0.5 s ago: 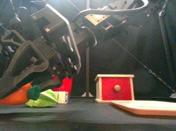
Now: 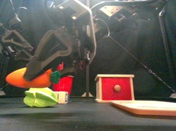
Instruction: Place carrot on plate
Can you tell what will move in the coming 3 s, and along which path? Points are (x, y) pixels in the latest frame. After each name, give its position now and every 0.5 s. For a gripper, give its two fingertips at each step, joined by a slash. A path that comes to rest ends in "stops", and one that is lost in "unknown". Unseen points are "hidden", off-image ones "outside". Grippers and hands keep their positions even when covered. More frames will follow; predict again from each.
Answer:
orange toy carrot: (32, 78) (75, 77) (118, 76) (134, 82) (143, 89) (148, 94) (154, 99)
right gripper: (27, 80)/(39, 77) (72, 80)/(79, 77) (116, 79)/(120, 77) (132, 85)/(135, 83) (141, 93)/(143, 90) (143, 92)/(140, 91) (146, 92)/(138, 92)

